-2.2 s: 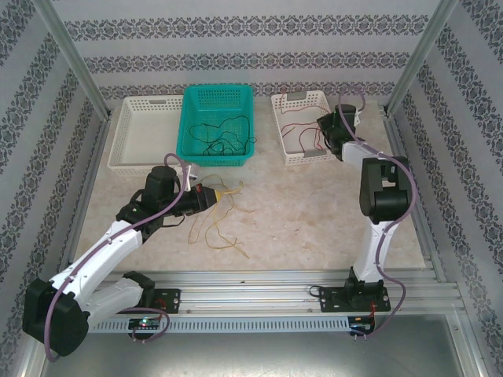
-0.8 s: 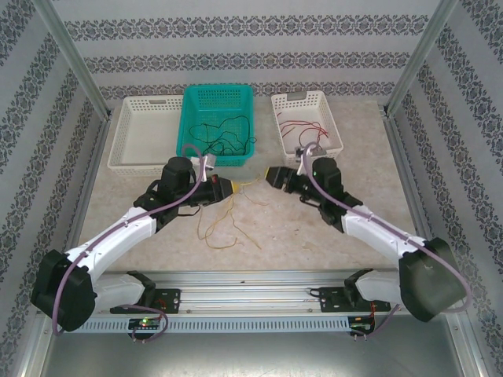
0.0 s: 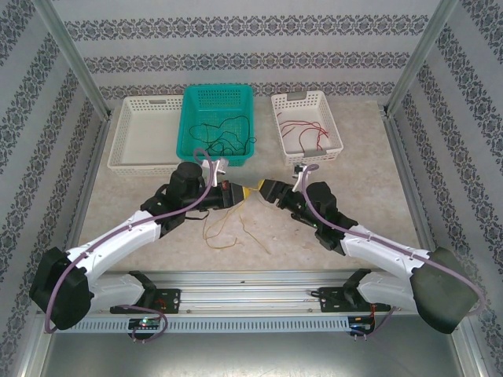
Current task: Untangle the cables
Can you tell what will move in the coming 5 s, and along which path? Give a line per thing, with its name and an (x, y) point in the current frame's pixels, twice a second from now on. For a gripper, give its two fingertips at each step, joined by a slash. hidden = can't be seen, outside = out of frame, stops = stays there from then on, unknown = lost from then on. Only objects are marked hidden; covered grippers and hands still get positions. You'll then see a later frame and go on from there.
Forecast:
yellow cable: (236, 217) (239, 219) (240, 218) (234, 213) (227, 210) (222, 207) (219, 205) (218, 203) (211, 176) (167, 106) (143, 81)
yellow cable: (253, 200) (257, 200) (266, 189) (272, 185) (274, 183) (275, 182) (280, 181) (288, 178) (299, 193) (302, 197) (297, 197)
robot's left gripper: (248, 192)/(248, 192) (252, 197)/(252, 197) (250, 201)/(254, 201) (245, 218)/(252, 219) (244, 234)/(252, 237) (234, 224)/(246, 229) (234, 225)/(247, 231) (247, 217)/(247, 217) (225, 182)/(226, 182) (177, 112)/(177, 112) (145, 42)/(146, 43)
robot's right gripper: (260, 182)/(269, 184) (264, 179)/(269, 181) (274, 174)/(274, 175) (285, 169)/(285, 169) (284, 167)/(284, 167) (283, 168)/(283, 168) (281, 168)/(281, 168) (287, 168)/(287, 168) (310, 186)/(310, 186) (312, 189)/(312, 189) (308, 188)/(308, 188)

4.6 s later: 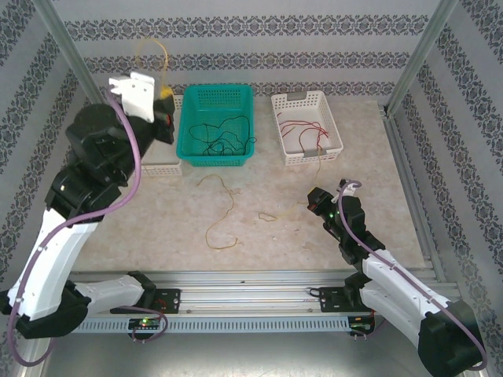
yellow cable: (156, 90) (140, 79) (134, 94) (136, 115) (145, 138) (147, 143) stops
yellow cable: (302, 197) (296, 197) (291, 199) (288, 201) (288, 202) (281, 187) (273, 177) (268, 173) (265, 173) (237, 145) (180, 103)
robot's left gripper: (168, 91)/(169, 91) (137, 36)/(137, 36) (119, 39)/(120, 39) (134, 80)/(135, 80) (147, 108)/(159, 107) (176, 113)/(195, 110) (238, 164)/(254, 170) (253, 174)/(266, 185) (268, 195)/(271, 199) (245, 165)/(245, 165) (169, 98)/(169, 98)
robot's right gripper: (311, 189)/(311, 189) (306, 187)/(307, 187) (303, 186)/(303, 186) (296, 189)/(296, 189) (296, 190)/(296, 190) (292, 182)/(292, 182) (278, 163)/(278, 163) (273, 164)/(273, 164) (269, 166)/(269, 166) (276, 165)/(283, 168) (293, 178)/(302, 180)

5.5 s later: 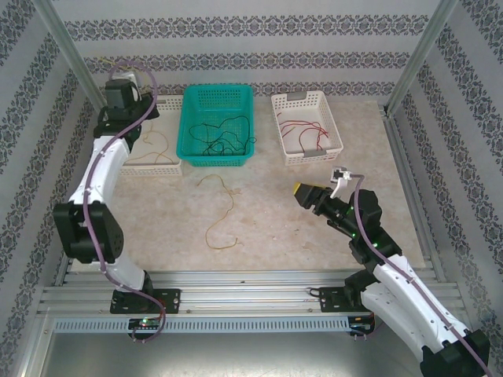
yellow cable: (134, 106) (149, 141) (151, 143) (152, 147) stops
yellow cable: (219, 212) (219, 212) (219, 212) (219, 212) (219, 212) (219, 212) (218, 210) (207, 195) (150, 134) (137, 114) (151, 129)
robot's left gripper: (147, 100)/(147, 100) (156, 127)/(157, 127) (155, 132)/(167, 126) (140, 126)/(160, 113) (196, 183)/(219, 179) (211, 210)/(234, 214) (223, 213)/(223, 213) (212, 187)/(212, 187) (160, 123)/(160, 123) (138, 99)/(138, 99) (158, 121)/(158, 121)
robot's right gripper: (295, 185)/(304, 186) (294, 187)/(309, 188) (295, 190)/(311, 191) (294, 192)/(311, 194) (295, 192)/(312, 195) (297, 196)/(314, 199) (299, 198)/(316, 201) (300, 198)/(317, 201) (298, 198)/(315, 202) (296, 199)/(313, 202) (294, 202)/(311, 206)

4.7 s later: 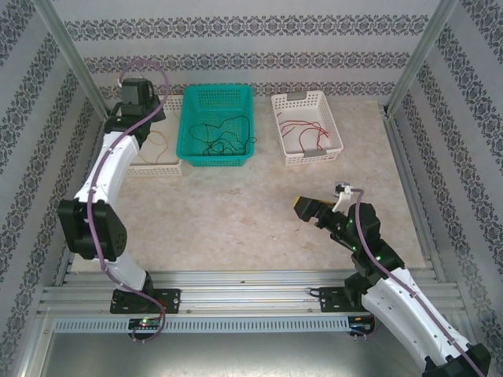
yellow cable: (143, 116) (157, 137) (148, 138) stops
robot's left gripper: (147, 106)/(147, 106) (158, 129)/(158, 129) (147, 129)/(147, 129) (153, 125)/(153, 125) (146, 142)/(156, 133) (138, 133)/(158, 117) (134, 131)/(159, 116) (141, 159)/(168, 148) (153, 180)/(181, 173) (149, 184)/(178, 181) (144, 183)/(172, 182)
robot's right gripper: (296, 198)/(313, 201) (293, 205)/(310, 209) (291, 208)/(308, 211) (287, 210)/(305, 213) (286, 210)/(304, 213) (286, 204)/(304, 207) (296, 190)/(315, 194) (331, 167)/(360, 174) (338, 177)/(366, 183) (332, 172)/(359, 175) (332, 171)/(359, 174)

